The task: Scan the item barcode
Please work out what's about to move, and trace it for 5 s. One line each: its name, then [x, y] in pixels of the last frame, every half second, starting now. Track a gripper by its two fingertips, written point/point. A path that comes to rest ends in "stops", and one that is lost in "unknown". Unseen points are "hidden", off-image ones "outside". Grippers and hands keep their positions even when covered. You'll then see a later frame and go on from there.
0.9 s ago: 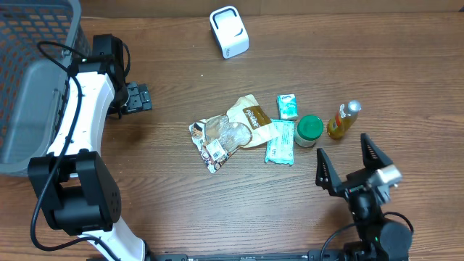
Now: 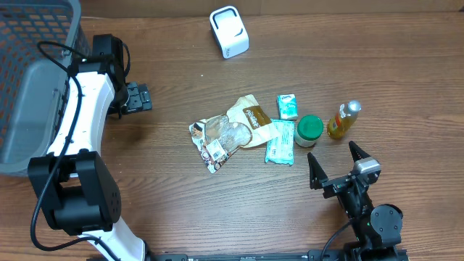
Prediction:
robot's left gripper: [107, 116]/[143, 107] [107, 116]/[143, 107] [107, 116]/[143, 107] [107, 116]/[143, 107] [107, 116]/[143, 107] [105, 114]/[141, 105] [95, 104]/[133, 94] [100, 132]/[138, 122] [107, 166]/[144, 156] [130, 152]/[162, 142] [137, 162]/[167, 153]

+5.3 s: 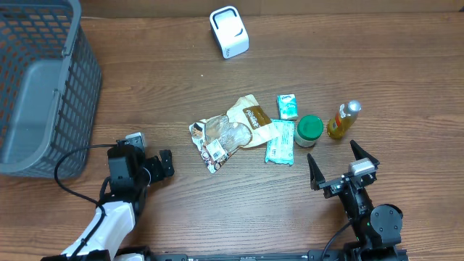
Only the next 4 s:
robot's left gripper: [137, 163]/[168, 155] [138, 170]/[169, 163] [137, 175]/[168, 168] [129, 166]/[162, 160] [118, 155]/[155, 152] [114, 154]/[154, 152] stops

